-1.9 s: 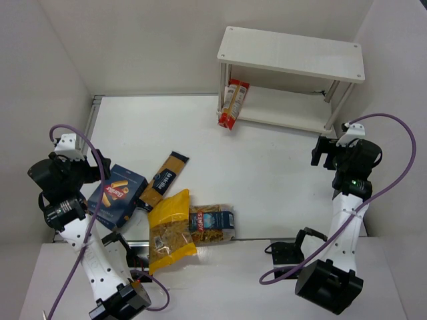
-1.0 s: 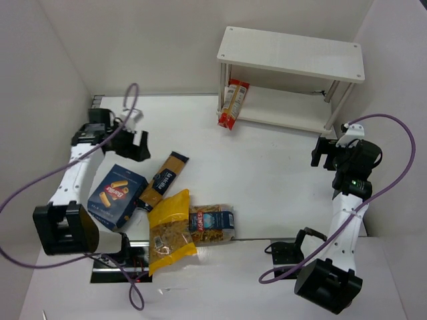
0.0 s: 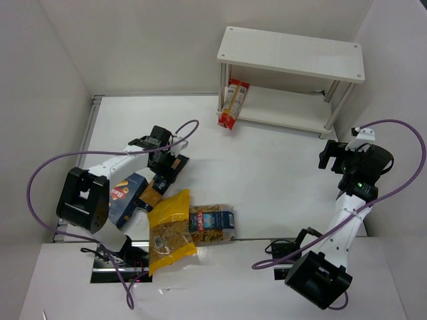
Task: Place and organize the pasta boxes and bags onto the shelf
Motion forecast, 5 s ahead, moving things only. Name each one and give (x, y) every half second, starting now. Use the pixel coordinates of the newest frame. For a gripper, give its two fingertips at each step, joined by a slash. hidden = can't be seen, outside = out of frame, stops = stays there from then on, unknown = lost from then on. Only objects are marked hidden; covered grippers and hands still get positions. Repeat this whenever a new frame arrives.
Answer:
blue and yellow spaghetti bag: (163, 181) (165, 181) (168, 180) (192, 154) (222, 144) (228, 146) (233, 147) (232, 147) (235, 151) (233, 151) (240, 151)
robot's left gripper: (157, 170)/(174, 181) (157, 176)/(172, 187) (168, 176)/(172, 179) (195, 149)/(198, 153) (222, 138)/(223, 142) (231, 146)/(232, 151) (235, 145)/(237, 151) (235, 146)/(237, 151) (237, 150)/(238, 156) (236, 150)/(238, 156) (243, 149)/(244, 156)
robot's right gripper: (321, 154)/(346, 156) (322, 154)/(347, 156) (321, 154)/(346, 155) (303, 149)/(326, 145) (292, 125)/(301, 120) (273, 138)/(282, 129) (263, 141)/(268, 137) (264, 137)/(265, 135) (263, 138)/(264, 136) stops

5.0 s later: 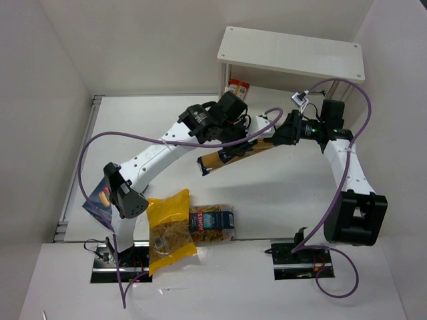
blue and yellow spaghetti bag: (240, 151) (245, 151) (247, 150) (246, 150) (241, 149) (241, 146) (240, 144) (258, 174) (265, 184) stops
robot's left gripper: (242, 149)/(244, 156) (247, 149)/(249, 155) (249, 148)/(250, 155) (248, 149)/(250, 155) (242, 147)/(243, 153) (241, 132)/(245, 146) (227, 116)/(236, 136) (117, 100)/(139, 114) (98, 142)/(123, 148) (89, 152)/(115, 155) (94, 162)/(119, 164)
robot's right gripper: (264, 138)/(263, 138) (264, 138)/(263, 138) (264, 138)/(263, 139) (263, 140)/(262, 141) (256, 139)/(256, 140) (253, 138)/(253, 140) (252, 138)/(253, 139) (252, 144)/(251, 145) (236, 135)/(236, 137) (224, 117)/(230, 114) (253, 175)/(261, 158)

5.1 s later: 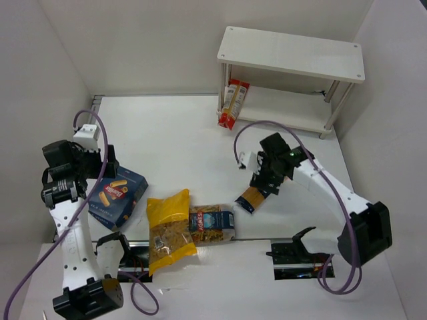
blue and yellow spaghetti bag: (266, 185) (266, 185) (265, 185) (264, 184) (258, 180) (236, 172) (213, 166) (204, 163) (205, 163) (203, 164) (202, 166)
robot's left gripper: (92, 161)/(118, 163) (82, 164)/(109, 164) (76, 166)/(103, 165) stops
robot's right gripper: (268, 190)/(272, 171) (285, 200)/(278, 180) (272, 197)/(262, 180) (263, 196)/(254, 178) (258, 190)/(254, 181) (220, 180)/(220, 176) (194, 161)/(196, 156) (212, 172)/(216, 157) (229, 175)/(232, 160) (225, 179)/(227, 163) (220, 182)/(224, 165)

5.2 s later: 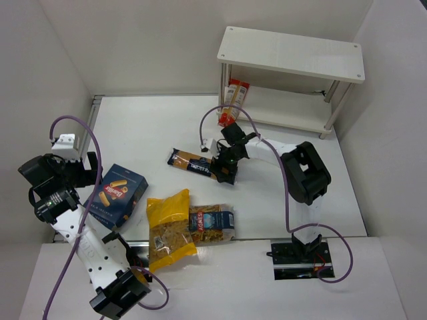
blue and yellow spaghetti bag: (202, 166) (202, 166) (201, 165) (206, 164) (222, 160) (237, 145) (241, 132) (241, 115) (241, 97) (245, 87) (263, 69)
robot's right gripper: (218, 182)/(223, 165) (215, 181)/(220, 165) (211, 179)/(215, 163) (215, 174)/(216, 169) (229, 162)/(232, 157) (242, 151)/(247, 147) (245, 138)/(251, 134) (249, 130)/(255, 126) (247, 106)/(254, 101) (249, 96)/(256, 92) (266, 79)/(274, 76)

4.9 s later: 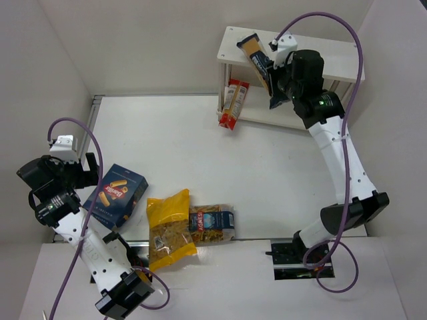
blue and yellow spaghetti bag: (263, 70) (268, 61) (274, 45) (271, 51) (271, 49) (273, 49) (276, 48) (277, 53) stops
robot's right gripper: (266, 79)/(273, 76) (272, 66)/(280, 64) (273, 54)/(281, 52) (273, 57)/(280, 56) (272, 56)/(279, 55) (273, 56)/(281, 54) (276, 54)/(283, 53) (275, 41)/(294, 40) (268, 45)/(292, 40) (243, 127)/(258, 113) (269, 161)/(288, 153)

